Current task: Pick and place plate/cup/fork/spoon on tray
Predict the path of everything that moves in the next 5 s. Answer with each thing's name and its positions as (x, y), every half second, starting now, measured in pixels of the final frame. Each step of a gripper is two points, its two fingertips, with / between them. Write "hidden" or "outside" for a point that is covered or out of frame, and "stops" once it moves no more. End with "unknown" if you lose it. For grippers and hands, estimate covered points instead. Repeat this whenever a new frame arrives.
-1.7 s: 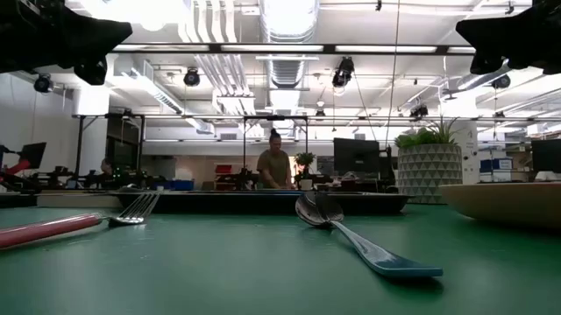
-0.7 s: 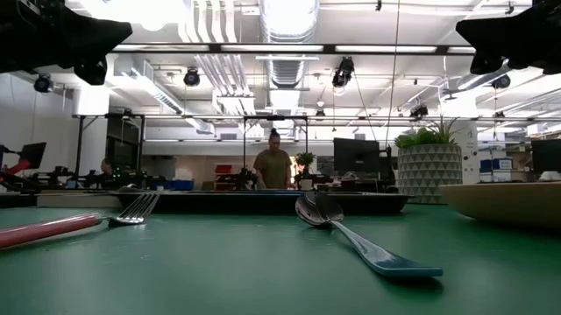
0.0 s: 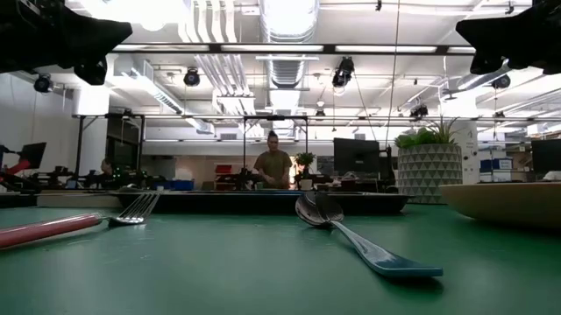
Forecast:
robot's left gripper: (129, 33)/(129, 33) (129, 33)/(129, 33) (129, 33)/(129, 33) (129, 33)/(129, 33) (129, 33)/(129, 33) (129, 32)/(129, 32) outside outside (185, 28)/(185, 28) outside outside
robot's right gripper: (458, 44)/(458, 44) (458, 44)/(458, 44) (458, 44)/(458, 44) (458, 44)/(458, 44) (458, 44)/(458, 44) (458, 45)/(458, 45) (463, 27)/(463, 27) outside outside stops

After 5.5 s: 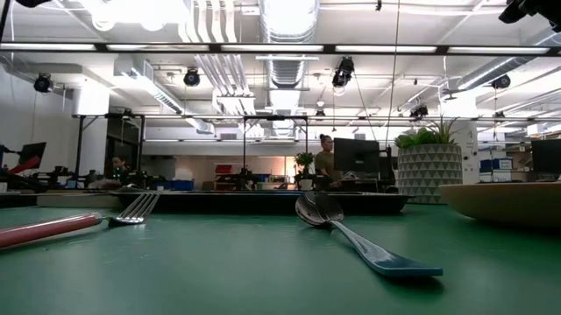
red textured plastic cup: hidden hidden hidden hidden hidden (191, 88) (209, 142) (205, 169) stops
robot's left gripper: outside outside outside outside outside (211, 59)/(211, 59) (214, 127)/(214, 127) (214, 146)/(214, 146) (211, 146)/(213, 147) (211, 141)/(215, 141) (219, 129)/(220, 129)

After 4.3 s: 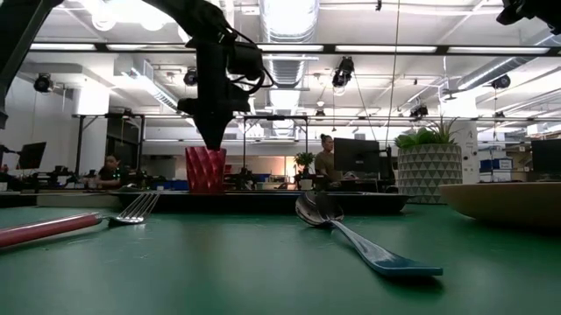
robot's left gripper: (211, 146)/(215, 147) (220, 120)/(223, 119) (218, 146)/(218, 146) (209, 151)/(209, 151) (227, 135)/(227, 135) (216, 108)/(216, 108) (162, 127)/(162, 127) (127, 153)/(127, 153) (137, 150)/(137, 150) (135, 170)/(135, 170) (162, 148)/(162, 148)

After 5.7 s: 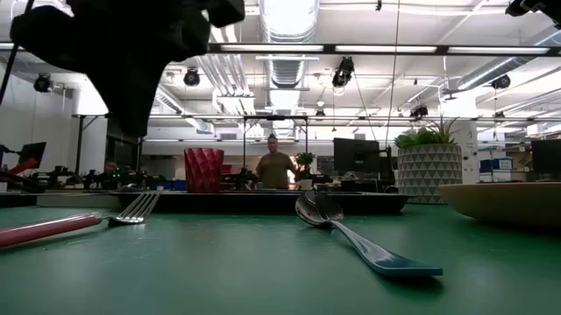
fork with red handle: (72, 223) (72, 223) (72, 223) (113, 181) (153, 138) (217, 139) (213, 170) (207, 177) (201, 182) (195, 184) (193, 185)
robot's left gripper: (136, 142)/(136, 142) (109, 183)/(117, 182) (72, 223)/(108, 221) (96, 229)/(101, 228) (184, 142)/(187, 141) (247, 132)/(249, 131) (220, 164)/(222, 163) (203, 179)/(206, 179) (202, 180)/(205, 180) (191, 183)/(194, 182) (189, 184)/(191, 184)

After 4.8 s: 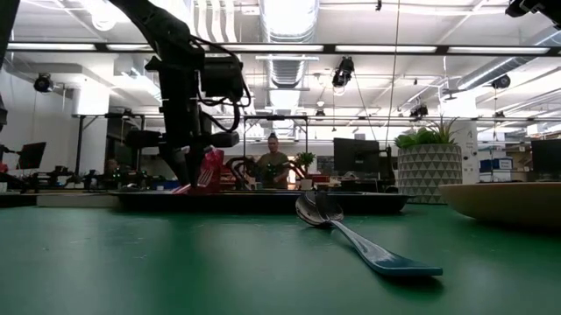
robot's left gripper: (189, 184)/(192, 184) (189, 184)/(191, 184) (188, 179)/(199, 179) (224, 103)/(231, 99) (195, 32)/(190, 25) (169, 34)/(162, 26) (166, 22)/(159, 16) (163, 23)/(154, 15) (160, 20)/(150, 10) (160, 21)/(150, 11) (161, 27)/(152, 18)
robot's right gripper: outside outside outside outside (448, 4)/(448, 4) outside (308, 35)/(308, 36) (314, 86)/(314, 87) (314, 132)/(315, 133) (287, 153)/(317, 168) (281, 169)/(320, 182)

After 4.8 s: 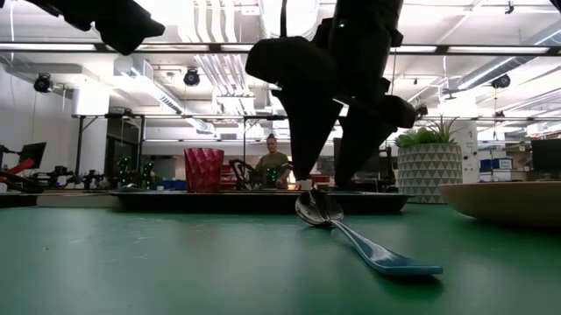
spoon with blue handle: (362, 240) (362, 240) (362, 240) (362, 241) (360, 244) (375, 237) (394, 227) (311, 184) (228, 141) (208, 149) (203, 170)
robot's right gripper: (276, 154)/(314, 170) (261, 179)/(301, 196) (255, 176)/(287, 191) (262, 179)/(282, 189) (263, 174)/(280, 182) (270, 178)/(272, 179) (267, 144)/(267, 144) (217, 87)/(217, 87) (218, 81)/(218, 82) (225, 92)/(225, 92) (210, 119)/(210, 119)

